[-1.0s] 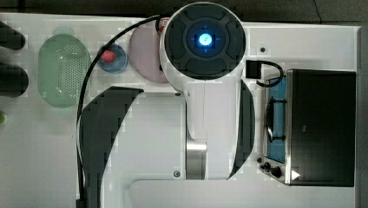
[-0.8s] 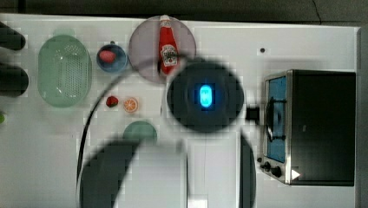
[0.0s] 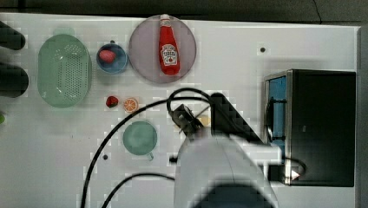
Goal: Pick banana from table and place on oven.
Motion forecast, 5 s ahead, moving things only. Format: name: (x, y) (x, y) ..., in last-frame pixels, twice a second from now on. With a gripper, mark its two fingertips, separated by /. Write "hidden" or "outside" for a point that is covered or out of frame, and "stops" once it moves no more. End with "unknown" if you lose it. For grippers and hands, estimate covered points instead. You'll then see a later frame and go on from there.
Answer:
peeled toy banana: (194, 124) (194, 124) (194, 124) (194, 124) hidden hidden hidden (212, 112) (242, 107) hidden (324, 149)
gripper: (215, 149)/(188, 117) (203, 132)/(183, 110) (201, 136)/(184, 116) (204, 131)/(189, 113) (196, 133)/(185, 121) (197, 125)/(191, 118) (198, 120)/(192, 112) (209, 123)/(199, 111) (248, 106)/(239, 94) (326, 119)/(317, 109) (349, 161)/(336, 146)

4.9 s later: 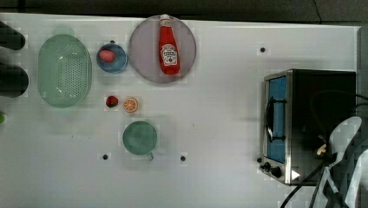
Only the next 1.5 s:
peeled toy banana: (327, 150) (313, 147) hidden hidden
gripper: (347, 156)/(338, 144) (353, 149)/(331, 126) (340, 126)/(314, 103) (288, 145)/(262, 111)

